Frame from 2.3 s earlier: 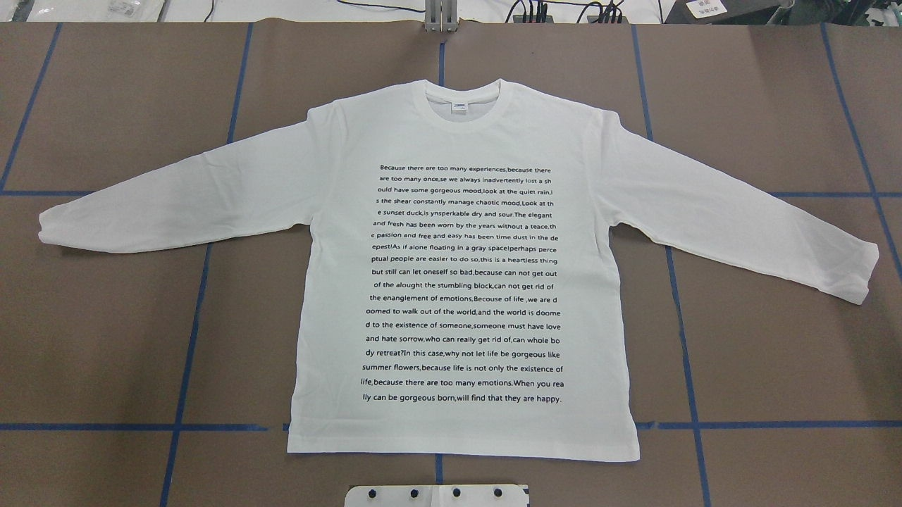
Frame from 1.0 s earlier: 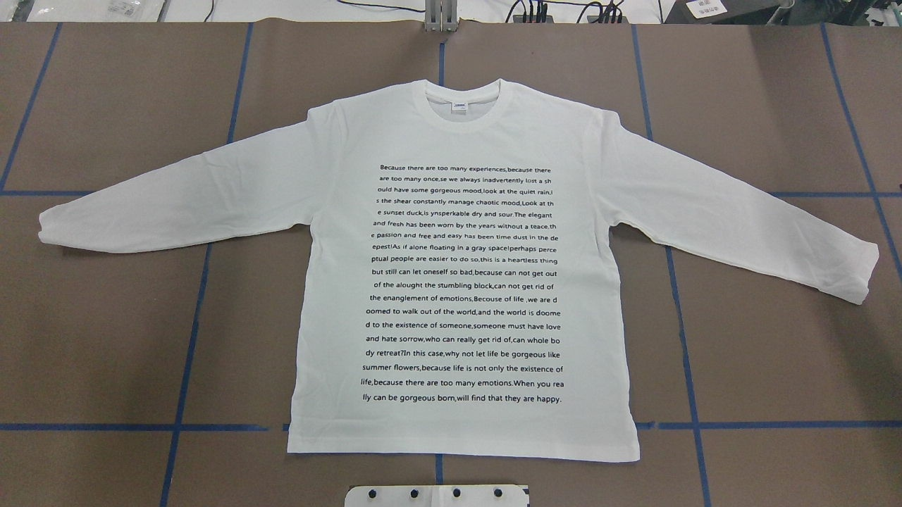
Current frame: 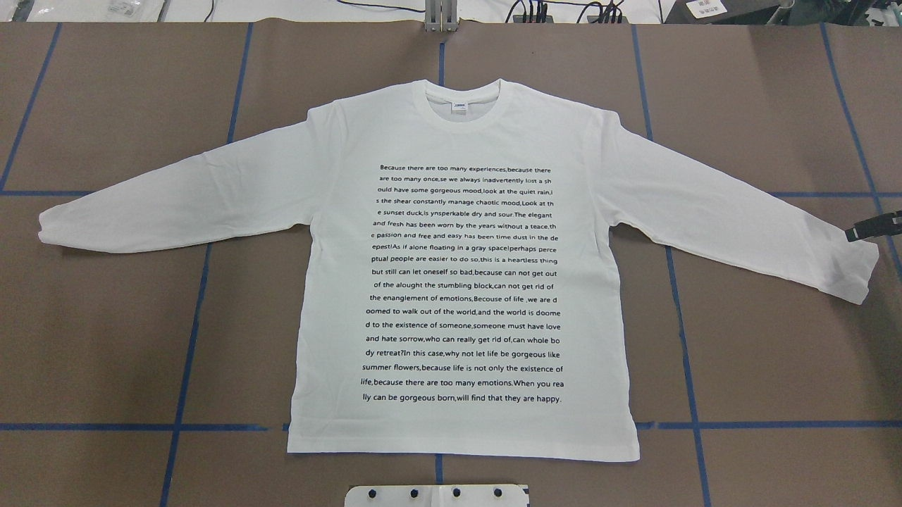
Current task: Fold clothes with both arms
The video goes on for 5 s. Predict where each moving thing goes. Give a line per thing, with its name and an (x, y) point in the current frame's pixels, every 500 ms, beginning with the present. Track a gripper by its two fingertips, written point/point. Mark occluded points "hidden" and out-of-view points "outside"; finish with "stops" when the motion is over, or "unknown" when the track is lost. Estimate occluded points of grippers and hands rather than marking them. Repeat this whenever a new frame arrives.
robot's right gripper: (849, 236)/(893, 228) (847, 248)/(890, 243) (844, 254)/(880, 250) (845, 255)/(877, 252) (853, 253)/(861, 253) (846, 257)/(870, 255) (846, 257)/(888, 254) (847, 258)/(883, 255) (853, 251)/(869, 250) (862, 238)/(863, 238) (835, 217)/(837, 217)

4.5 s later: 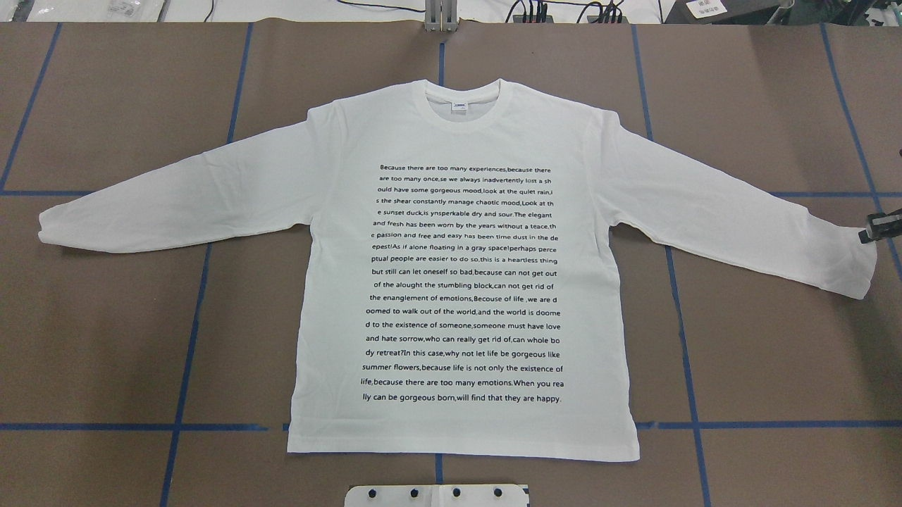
white long-sleeve printed shirt: (462, 259) (460, 259) (448, 259) (436, 262) (427, 264) stops
robot's left gripper: outside outside outside outside outside outside outside outside outside outside outside/(14, 193)
robot's right gripper: (862, 238)/(863, 238) (834, 216)/(835, 216) (728, 160)/(729, 160) (572, 107)/(574, 108) (398, 108)/(400, 108) (369, 149)/(371, 149) (348, 144)/(349, 144) (303, 150)/(335, 151) (312, 143)/(368, 147) (416, 143)/(472, 146) (556, 152)/(616, 145)

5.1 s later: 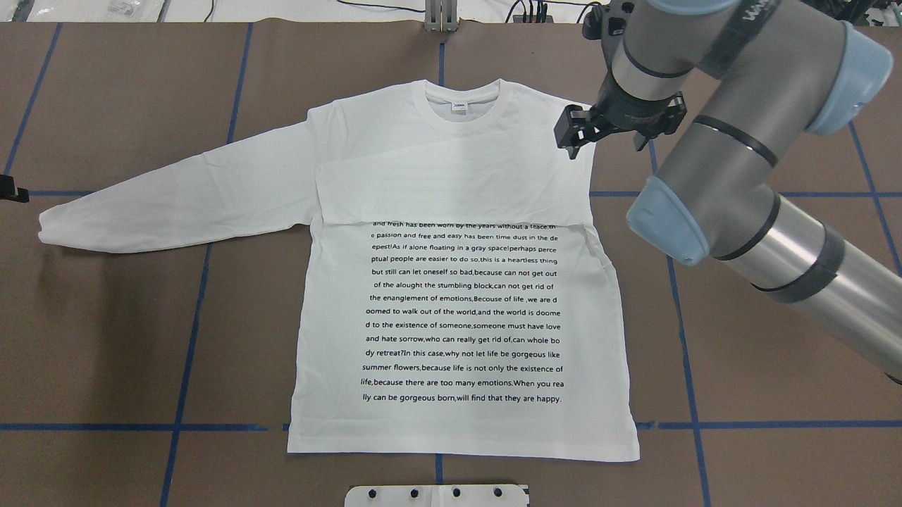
white long-sleeve printed shirt: (424, 265) (424, 265) (424, 265) (424, 265) (424, 265) (424, 265) (425, 265) (431, 266) (444, 268) (452, 270) (457, 273)
robot's left gripper: outside/(22, 196) (8, 225)/(55, 212) (28, 236)/(72, 224) (32, 235)/(70, 225) (47, 232)/(64, 228) (53, 230)/(63, 227) (66, 221)/(67, 221) (117, 184)/(117, 184) (242, 126)/(243, 125) (408, 82)/(408, 81) (520, 72)/(520, 71)
robot's right gripper: (569, 154)/(629, 146) (613, 163)/(674, 154) (616, 163)/(677, 153) (615, 163)/(677, 154) (614, 163)/(675, 153) (615, 162)/(677, 153) (623, 159)/(685, 149) (678, 170)/(740, 158) (722, 191)/(783, 180) (759, 217)/(818, 208) (773, 224)/(832, 216)

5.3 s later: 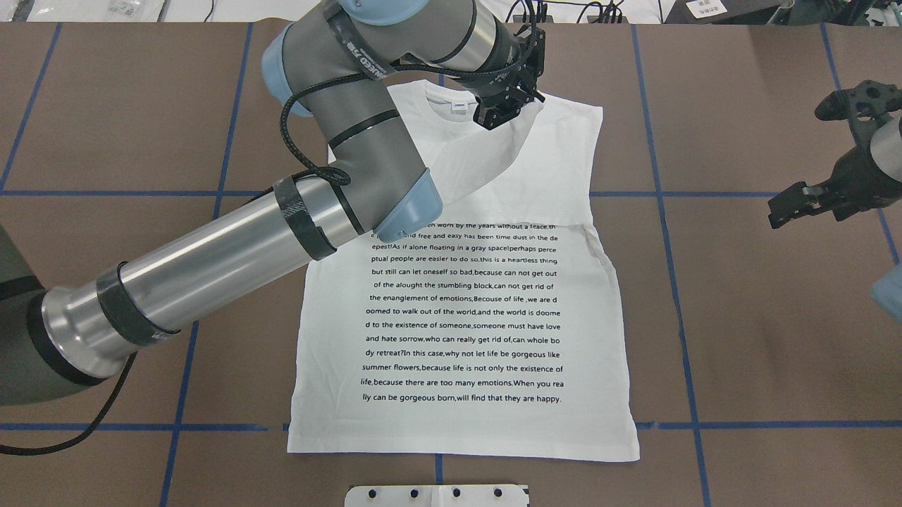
robot's left gripper: (536, 104)/(537, 103) (539, 156)/(540, 155) (548, 195)/(557, 183) (501, 223)/(539, 184) (405, 245)/(452, 223) (329, 264)/(381, 260) (293, 281)/(345, 276) (293, 296)/(346, 291) stops
robot's right gripper: (773, 222)/(833, 215) (771, 219)/(830, 211) (764, 211)/(824, 205) (753, 204)/(813, 199) (713, 209)/(769, 213) (682, 242)/(738, 250) (631, 319)/(687, 329) (592, 395)/(649, 401) (571, 408)/(627, 415) (592, 412)/(648, 419) (597, 422)/(652, 431)

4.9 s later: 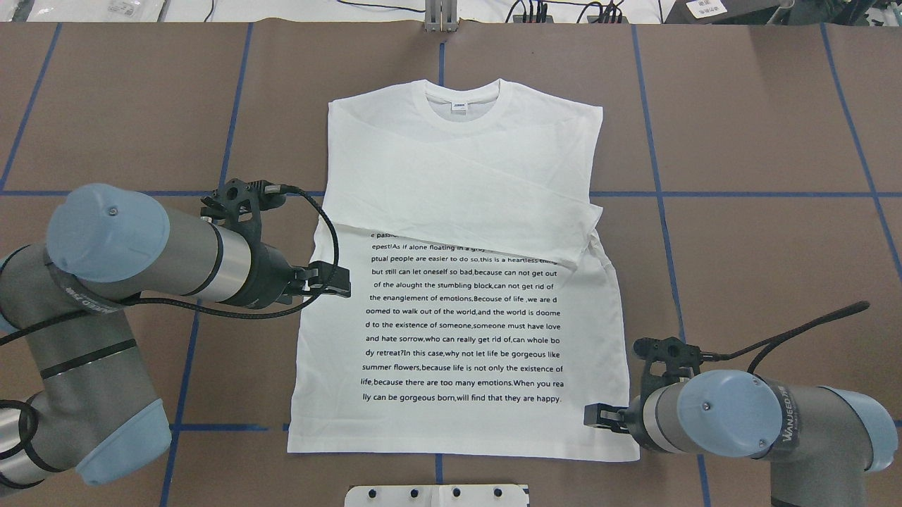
robot's left gripper: (294, 296)/(348, 290) (294, 294)/(347, 288) (294, 293)/(347, 288) (294, 293)/(347, 287) (293, 293)/(347, 287) (291, 294)/(344, 287) (283, 320)/(336, 309) (306, 376)/(359, 361) (312, 405)/(365, 391) (283, 419)/(336, 405) (275, 428)/(328, 414)
robot's right gripper: (597, 420)/(652, 429) (599, 431)/(649, 440) (602, 436)/(645, 443) (606, 437)/(641, 443) (617, 442)/(625, 443) (615, 442)/(617, 443) (605, 431)/(608, 432) (598, 416)/(600, 417) (590, 411)/(593, 412) stops

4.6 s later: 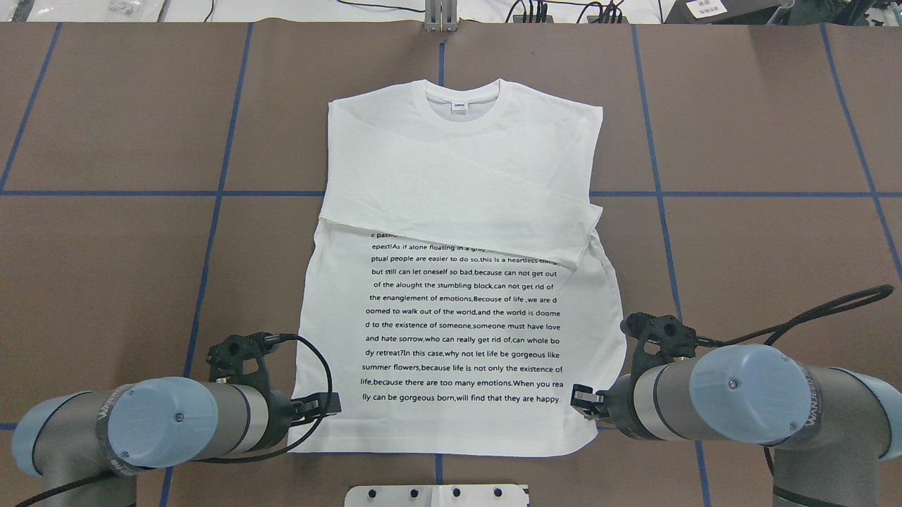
white long-sleeve printed shirt: (461, 275) (461, 275) (461, 275) (461, 275) (461, 275) (461, 275) (457, 280) (443, 300) (435, 317) (430, 311) (430, 262)
robot's left gripper: (279, 422)/(332, 407) (275, 432)/(328, 418) (282, 439)/(328, 427) (289, 438)/(323, 429) (294, 437)/(321, 430) (308, 434)/(311, 434) (298, 438)/(300, 438) (270, 464)/(272, 463) outside (257, 447)/(259, 446) (242, 287)/(244, 286)
robot's right gripper: (588, 411)/(590, 412) (588, 411)/(590, 411) (589, 408)/(591, 408) (590, 404)/(593, 404) (591, 402)/(594, 403) (592, 401)/(594, 402) (592, 397)/(595, 397) (605, 419)/(607, 420) (630, 448)/(632, 449) (615, 335)/(618, 336) (601, 225)/(603, 226)

